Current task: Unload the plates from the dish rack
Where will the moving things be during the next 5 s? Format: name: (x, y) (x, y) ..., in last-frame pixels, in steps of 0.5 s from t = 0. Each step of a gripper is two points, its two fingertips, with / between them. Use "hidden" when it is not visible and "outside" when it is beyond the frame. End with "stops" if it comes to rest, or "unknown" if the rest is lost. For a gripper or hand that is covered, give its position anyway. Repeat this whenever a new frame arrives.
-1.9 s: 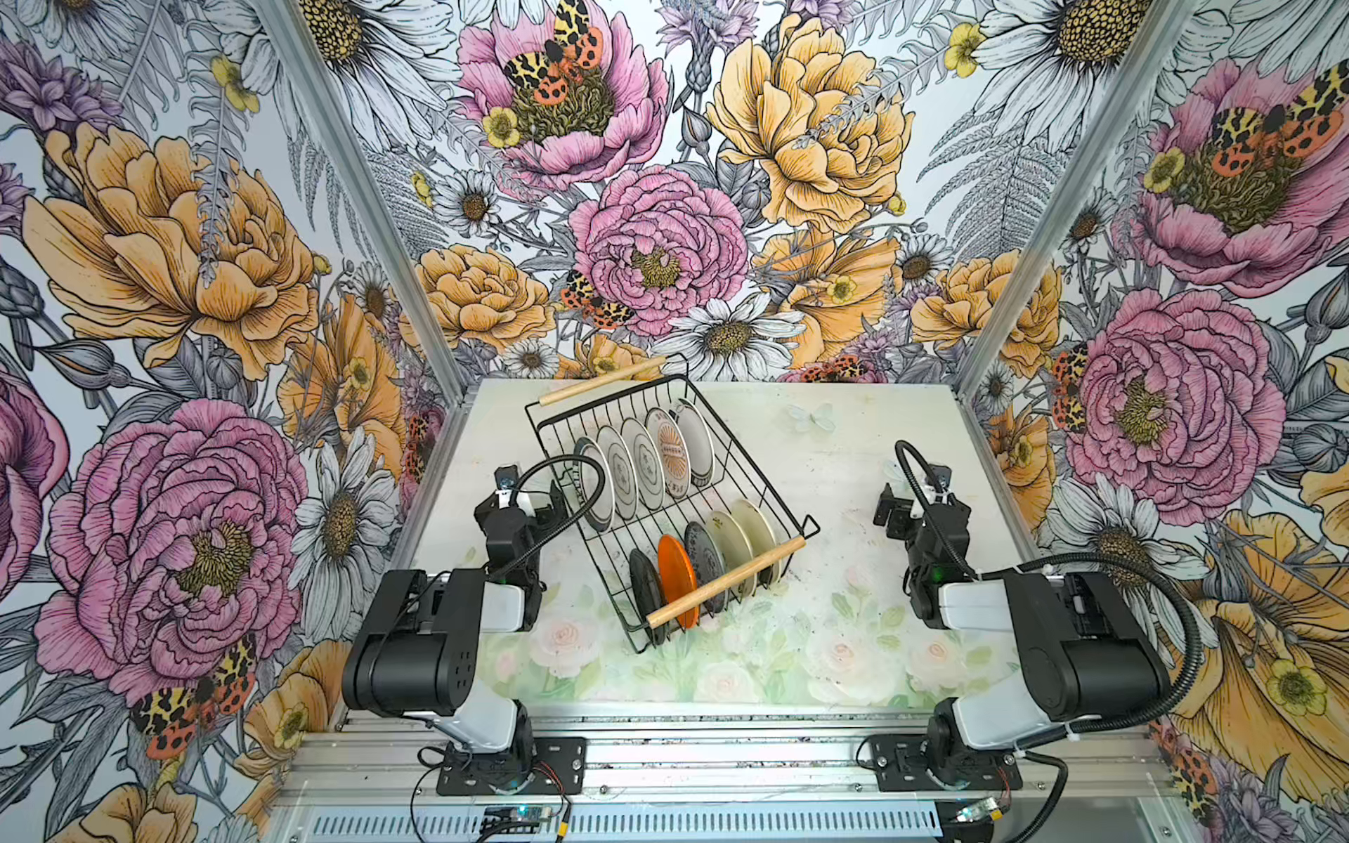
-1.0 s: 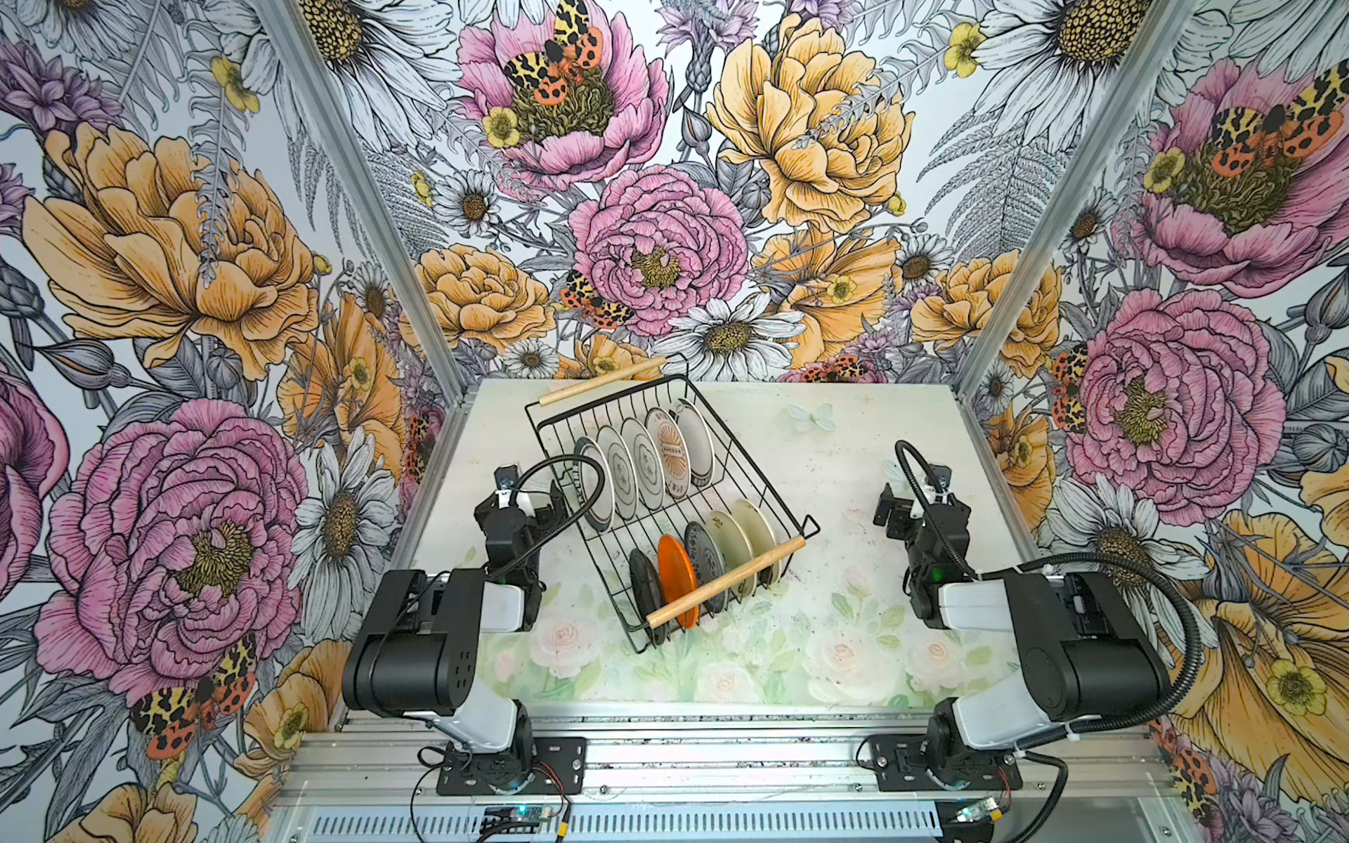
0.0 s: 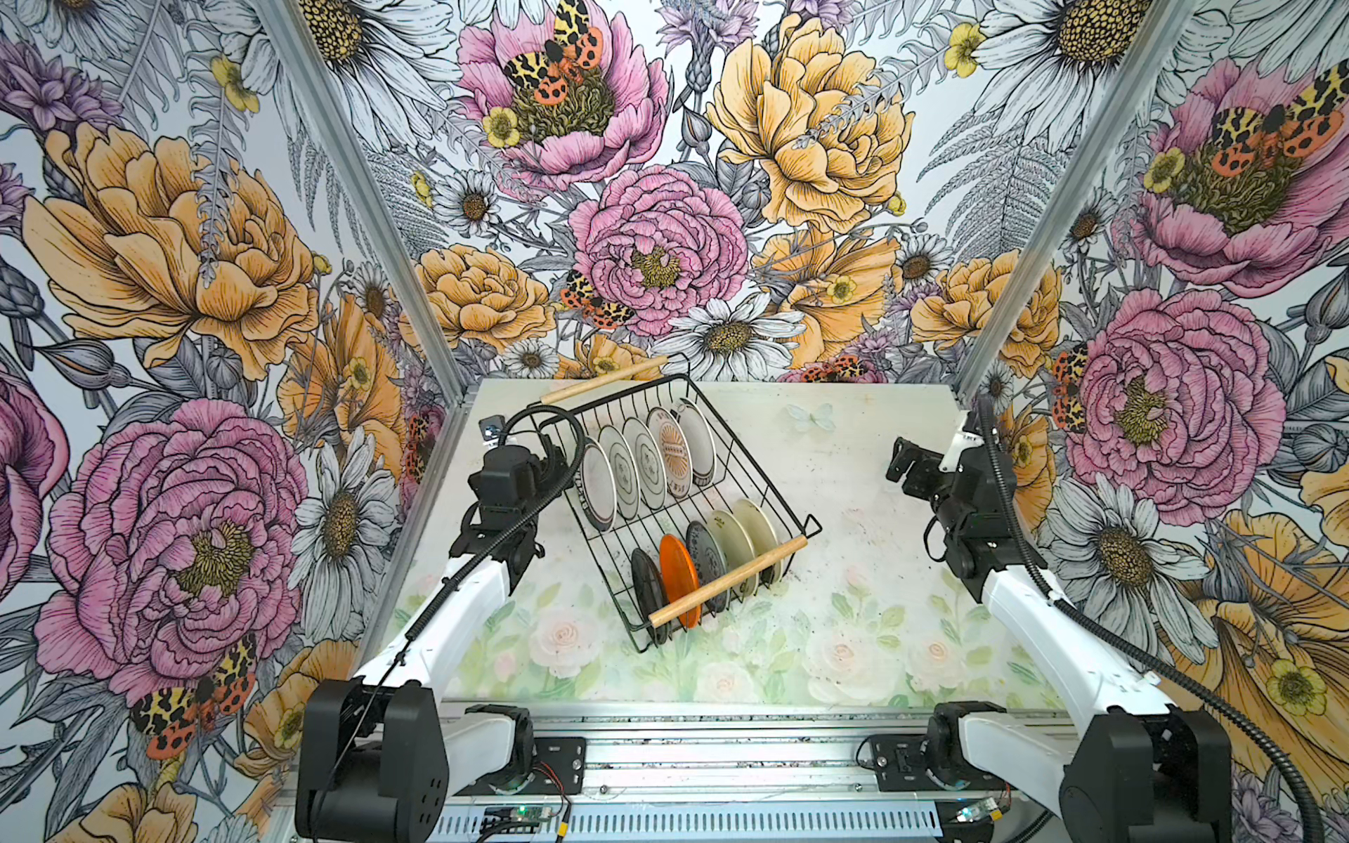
black wire dish rack with wooden handles: (670, 502) (670, 502) (670, 502) (675, 500) (698, 491) (740, 476) (798, 463) (822, 459) (847, 458) (857, 460) (866, 462)
white plate with green and red rim: (573, 489) (573, 489) (573, 489) (586, 488) (619, 479) (666, 466) (720, 453) (742, 452) (767, 454) (776, 455) (784, 457)
white plate with thin dark rim and central motif: (597, 483) (597, 483) (597, 483) (608, 478) (639, 469) (684, 455) (736, 442) (759, 440) (784, 441) (793, 443) (801, 445)
robot's left gripper: (500, 466)/(555, 449) (535, 496)/(582, 472) (559, 507)/(603, 482) (578, 510)/(621, 486) (603, 507)/(648, 486) (654, 484)/(699, 469) (715, 471)/(759, 461) (748, 480)/(792, 475) (776, 477)/(820, 473) (795, 485)/(838, 485) (797, 487)/(842, 487)
robot's right gripper: (897, 442)/(952, 458) (774, 452)/(822, 452) (737, 459)/(776, 452) (740, 463)/(771, 456) (765, 460)/(785, 457) (809, 441)/(824, 437) (862, 432)/(876, 428) (893, 429)/(907, 424) (920, 434)/(935, 429) (939, 436)/(960, 431) (939, 436)/(974, 429)

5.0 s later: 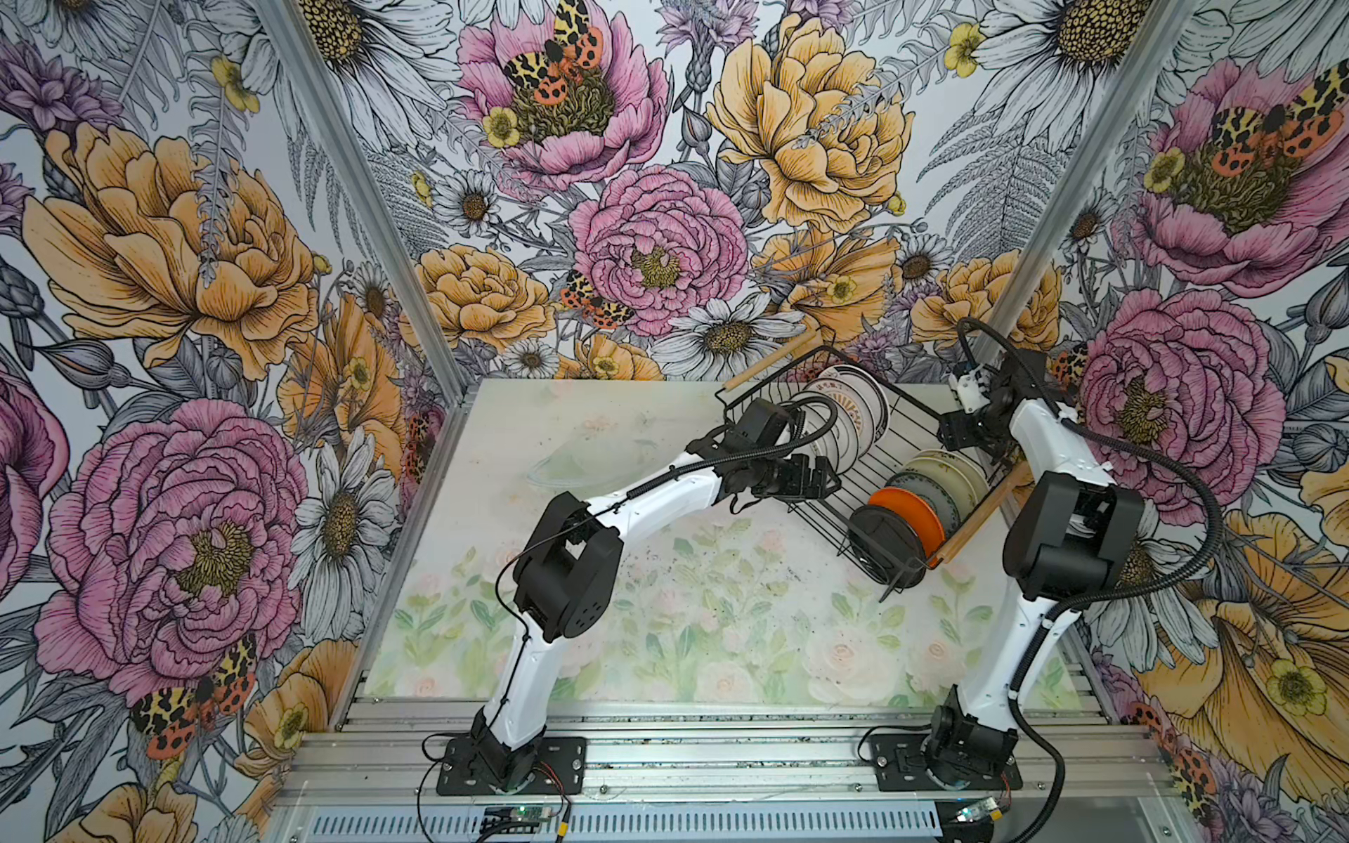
robot's left gripper: (797, 487)/(842, 487) (780, 492)/(825, 495) (755, 477)/(803, 484) (684, 452)/(735, 454) (615, 446)/(669, 443) (602, 454)/(655, 446) (602, 456)/(654, 444) (604, 457)/(655, 444) (608, 466)/(657, 453) stops
robot's right gripper: (940, 436)/(974, 429) (934, 427)/(977, 421) (946, 400)/(994, 394) (907, 334)/(958, 324) (780, 393)/(815, 366) (777, 410)/(813, 389) (778, 426)/(812, 411) (785, 434)/(810, 426) (792, 448)/(809, 443) stops

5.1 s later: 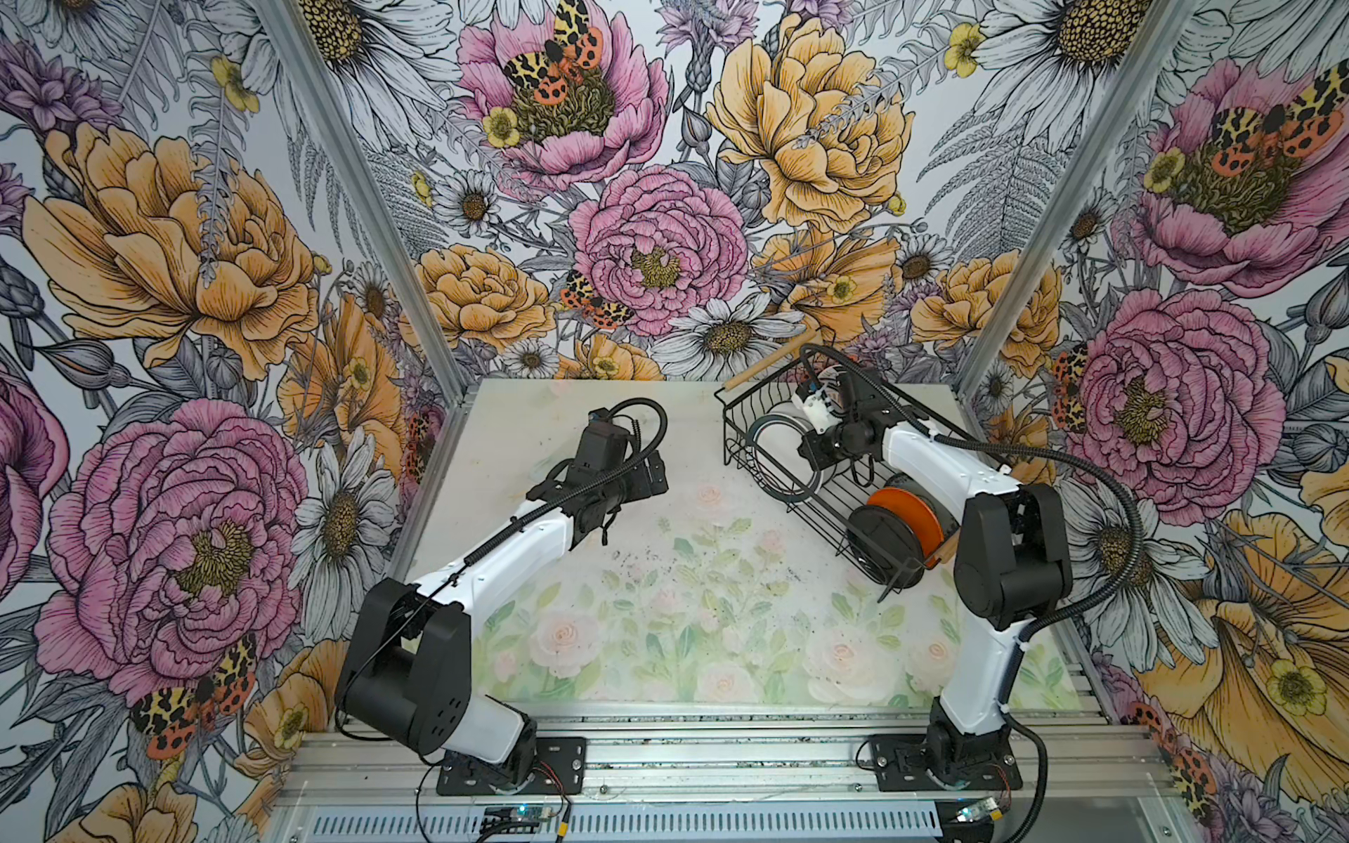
white plate with green and red rim: (784, 457) (791, 447) (808, 397) (828, 363) (808, 386) (736, 436) (677, 434) (641, 434) (628, 432) (595, 432) (558, 446)
robot's left gripper: (614, 477)/(662, 465) (616, 476)/(664, 465) (621, 466)/(672, 460) (581, 461)/(635, 450) (559, 482)/(613, 465) (579, 488)/(628, 471) (594, 474)/(630, 455) (596, 460)/(616, 441) (604, 454)/(607, 451) (575, 448)/(576, 446) (528, 461)/(529, 459)
robot's right gripper: (800, 452)/(803, 450) (806, 447)/(809, 445) (823, 398)/(827, 396) (872, 349)/(877, 347) (829, 400)/(831, 402) (753, 454)/(755, 457) (693, 448)/(694, 451) (664, 446)/(666, 449) (656, 445)/(657, 448) (658, 416)/(674, 436) (786, 374)/(836, 377)

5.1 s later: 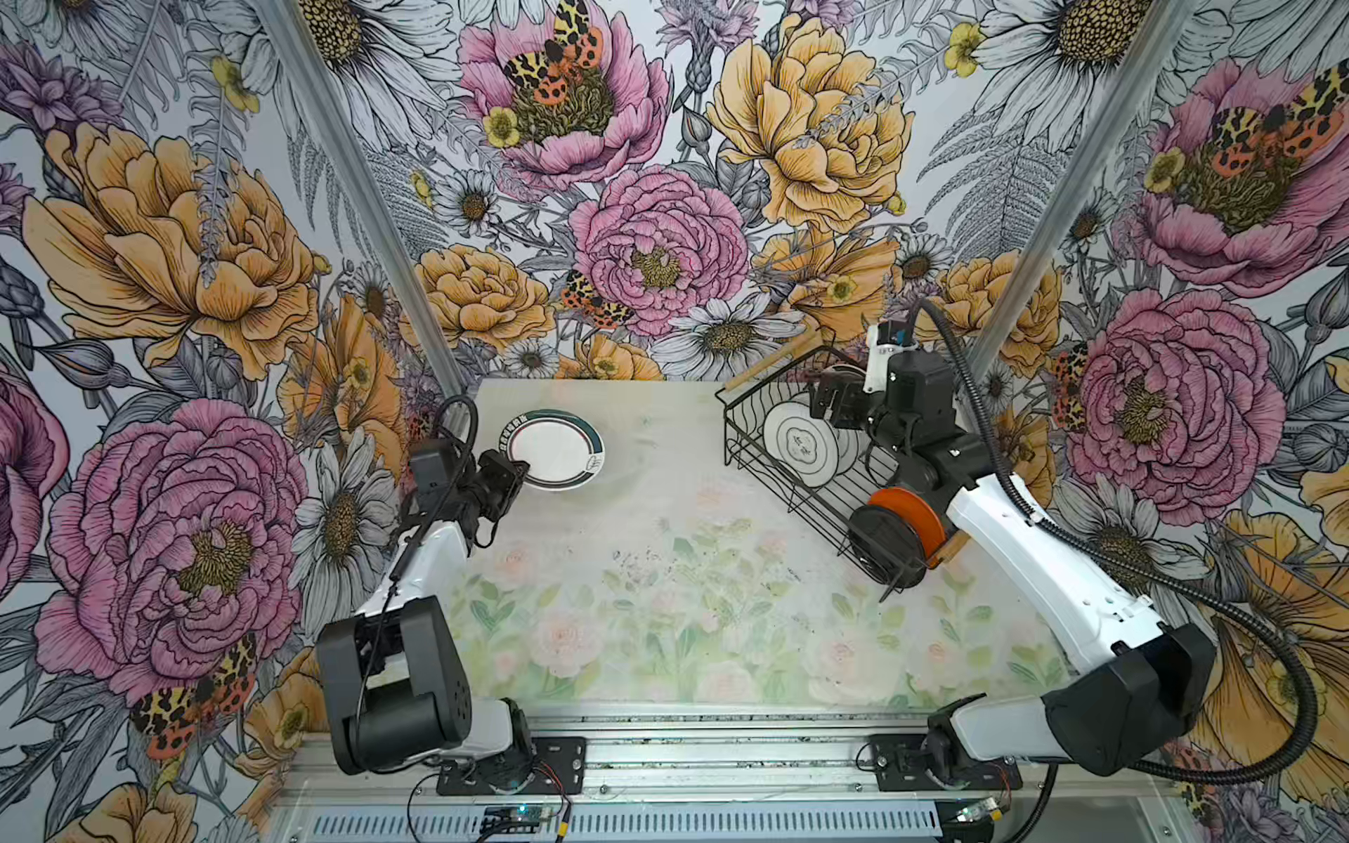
white plate with thin dark rim and central motif: (801, 445) (801, 445) (801, 445) (801, 445) (801, 445) (801, 445) (801, 445) (801, 445) (801, 445) (803, 445) (824, 401)
robot's left gripper: (526, 467)/(527, 464) (530, 469)/(531, 467) (537, 477)/(538, 475) (532, 483)/(538, 471) (523, 495)/(536, 470) (491, 517)/(516, 477) (524, 493)/(564, 463) (556, 470)/(605, 452) (588, 459)/(640, 449) (605, 459)/(659, 459) (594, 452)/(649, 451)
robot's right gripper: (807, 379)/(861, 384) (825, 422)/(879, 421) (812, 436)/(863, 430) (810, 438)/(861, 428) (811, 444)/(860, 429) (804, 439)/(851, 420) (805, 433)/(843, 415) (806, 437)/(831, 426) (808, 438)/(820, 432) (820, 434)/(822, 432) (825, 426)/(827, 425)

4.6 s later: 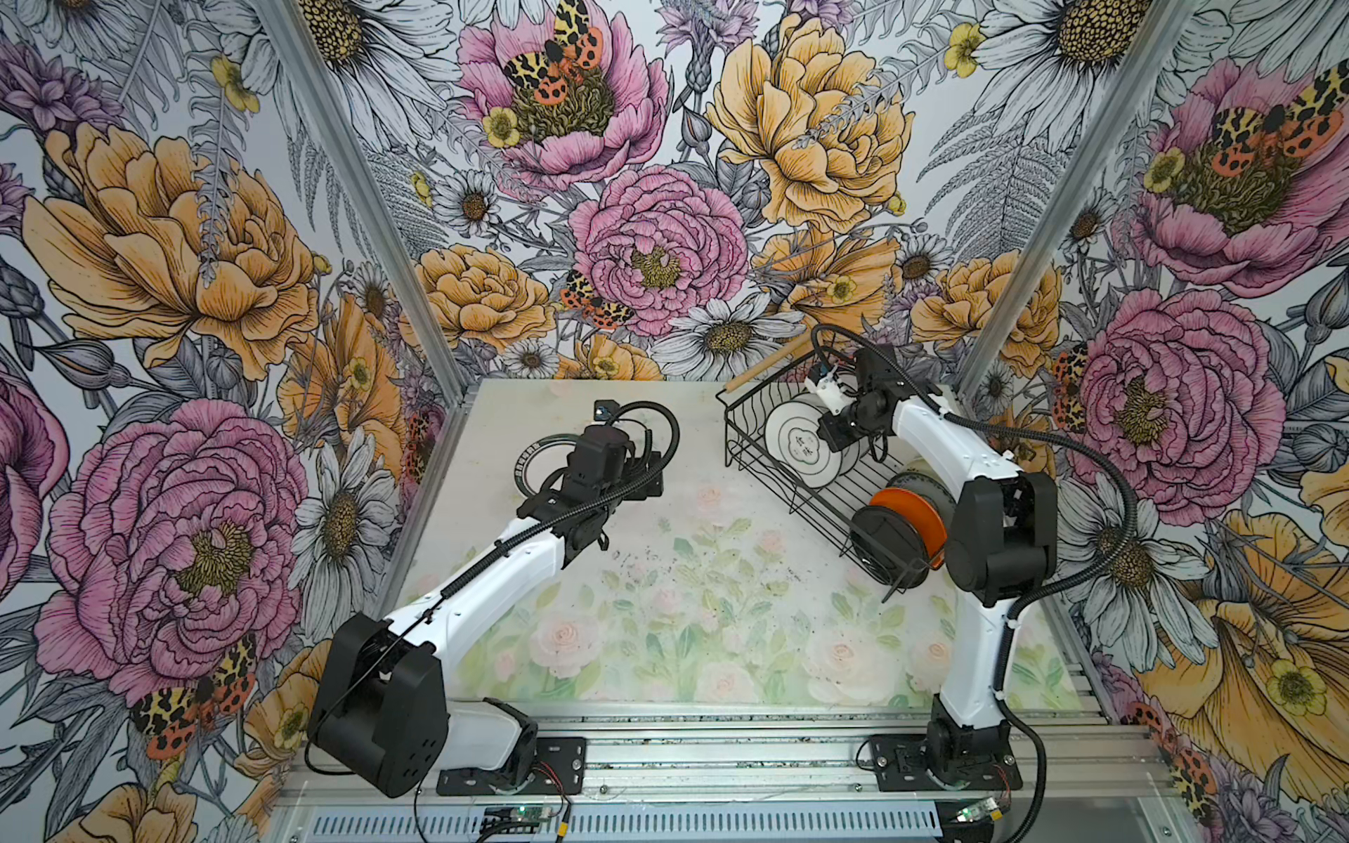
white plate with thin dark rim and central motif: (803, 445) (829, 390) (856, 335) (803, 356) (734, 385) (667, 409) (646, 409) (634, 410) (588, 419) (545, 448) (532, 464)
robot's left gripper: (602, 457)/(657, 457) (594, 451)/(649, 450) (572, 442)/(628, 433) (553, 458)/(605, 444) (572, 450)/(618, 436) (593, 445)/(628, 426) (609, 438)/(620, 429) (612, 432)/(614, 430) (558, 433)/(559, 431) (518, 473)/(520, 470) (511, 474)/(513, 472)
robot's right gripper: (820, 434)/(822, 432) (830, 416)/(832, 414) (883, 340)/(887, 338) (846, 378)/(848, 379) (746, 414)/(746, 416) (687, 424)/(687, 426) (667, 425)/(668, 427) (655, 423)/(659, 433) (653, 396)/(688, 406) (787, 353)/(857, 346) (827, 406)/(893, 393)

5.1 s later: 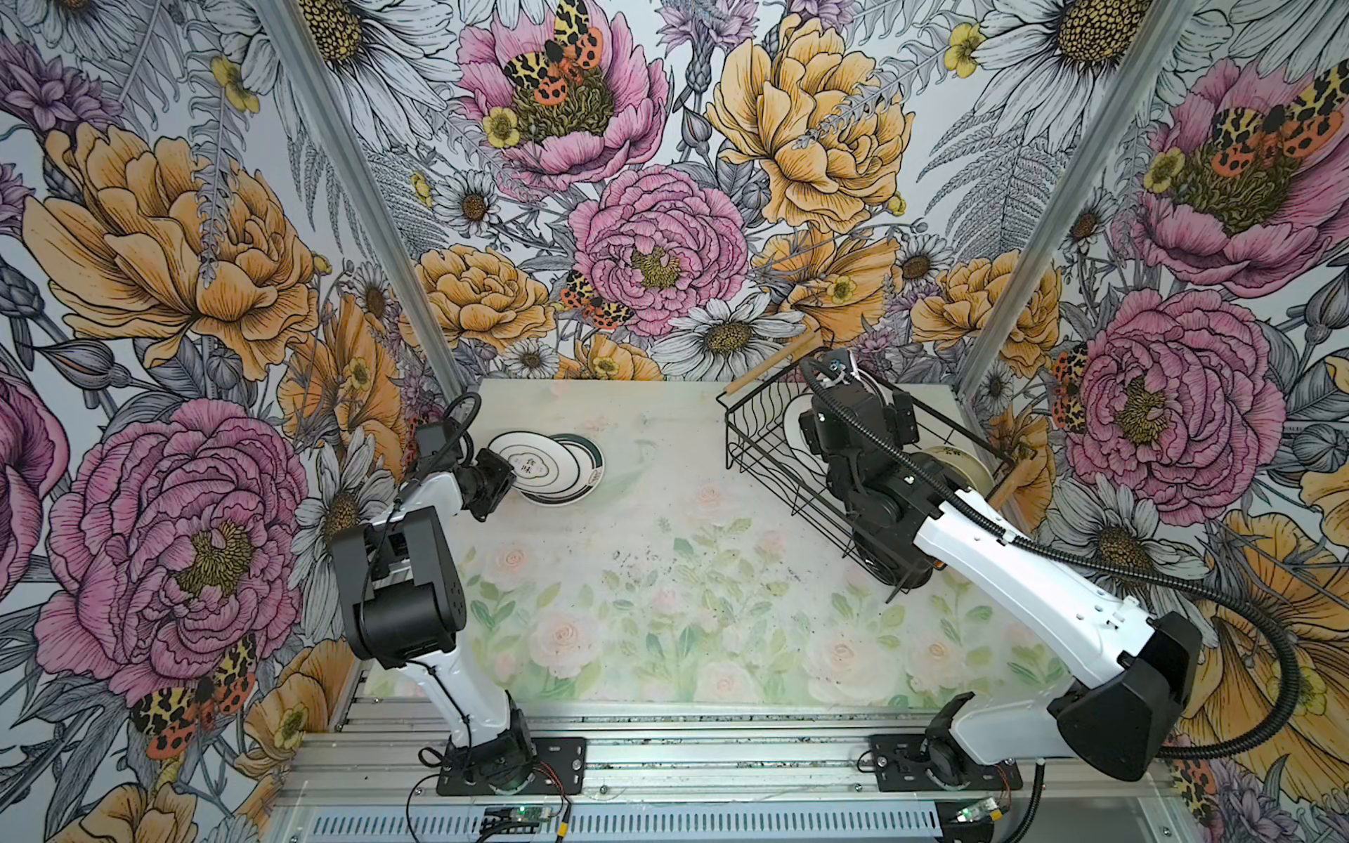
robot's left gripper: (513, 478)/(514, 476) (520, 475)/(521, 473) (529, 484)/(532, 479) (530, 493)/(538, 479) (527, 496)/(541, 474) (519, 505)/(539, 477) (507, 507)/(534, 474) (506, 499)/(543, 464) (576, 424)/(631, 411) (649, 414)/(708, 422) (649, 413)/(708, 422)
robot's right gripper: (827, 408)/(893, 395) (811, 424)/(874, 406) (800, 436)/(859, 415) (800, 437)/(859, 418) (800, 441)/(858, 422) (800, 443)/(858, 424) (800, 445)/(857, 426) (807, 448)/(863, 432) (849, 421)/(904, 422) (830, 419)/(875, 418) (826, 429)/(862, 421)

